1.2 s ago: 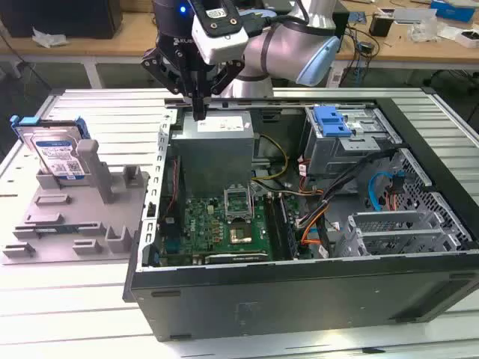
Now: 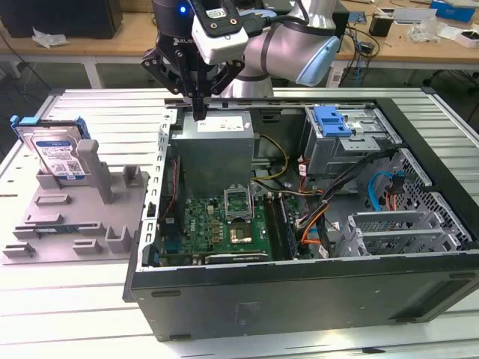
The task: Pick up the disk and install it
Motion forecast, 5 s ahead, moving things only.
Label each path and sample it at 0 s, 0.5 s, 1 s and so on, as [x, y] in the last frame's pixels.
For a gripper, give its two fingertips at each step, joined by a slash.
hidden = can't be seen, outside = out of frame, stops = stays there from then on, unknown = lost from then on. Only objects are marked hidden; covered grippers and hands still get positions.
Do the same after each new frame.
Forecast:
gripper: [202, 116]/[202, 116] [193, 116]/[193, 116] [179, 116]/[178, 116] [162, 113]/[161, 113] [147, 111]/[147, 111] [129, 107]/[129, 107] [108, 104]/[107, 104] [92, 101]/[91, 101] [75, 98]/[75, 98] [59, 96]/[59, 96] [47, 93]/[46, 93]

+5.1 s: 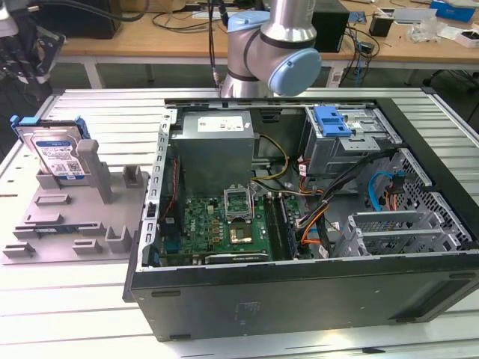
gripper: [44, 93]/[43, 93] [40, 92]/[39, 92] [40, 92]/[39, 92] [40, 92]/[39, 92] [39, 92]/[39, 92] [39, 92]/[39, 92] [39, 92]/[38, 93] [38, 93]/[37, 93] [46, 91]/[29, 95] [48, 90]/[25, 96] [51, 88]/[20, 98]

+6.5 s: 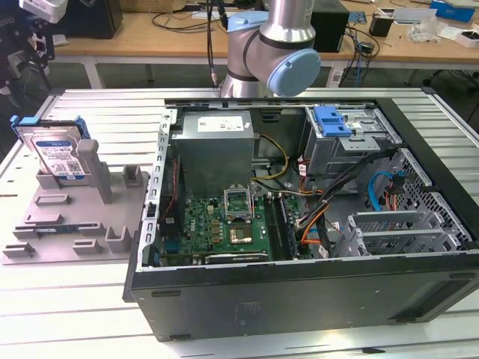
gripper: [46, 88]/[21, 101] [44, 88]/[22, 103] [41, 88]/[23, 104] [40, 88]/[24, 104] [37, 88]/[19, 104] [37, 88]/[21, 103] [38, 90]/[24, 105] [37, 93]/[24, 108] stops

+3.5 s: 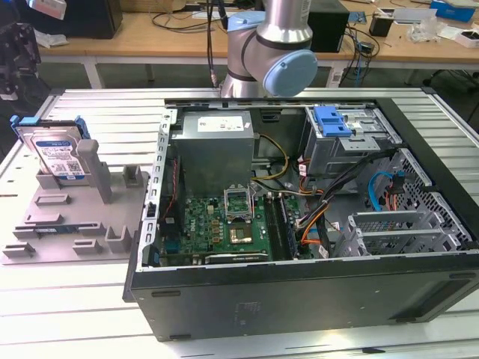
gripper: [37, 93]/[24, 108] [35, 96]/[23, 111] [35, 96]/[23, 112] [35, 97]/[24, 112] [36, 98]/[25, 113] [36, 100]/[24, 116] [37, 103]/[25, 118] [37, 105]/[26, 121] [38, 107]/[27, 123] stops

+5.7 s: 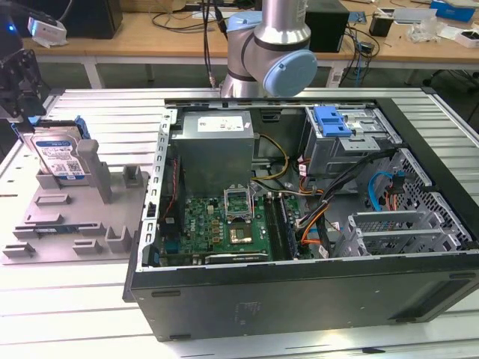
gripper: [39, 113]/[29, 129] [40, 115]/[30, 131] [42, 118]/[31, 134] [43, 120]/[32, 136] [42, 125]/[35, 136] [43, 127]/[36, 137] [43, 128]/[36, 139] stops

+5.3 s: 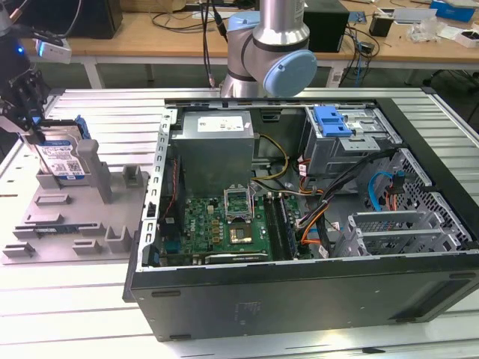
hard disk in blue caddy: [58, 152] [57, 151] [57, 150] [56, 149] [56, 148] [54, 145] [53, 140] [50, 134] [48, 127] [42, 111] [35, 92]
gripper: [44, 131]/[38, 140] [44, 131]/[38, 140] [44, 130]/[38, 140] [43, 129]/[37, 138] [42, 127]/[36, 136] [40, 123]/[34, 133] [38, 120]/[32, 129] [36, 115]/[30, 124] [34, 111]/[28, 120] [25, 93]/[18, 102] [11, 64]/[3, 73]

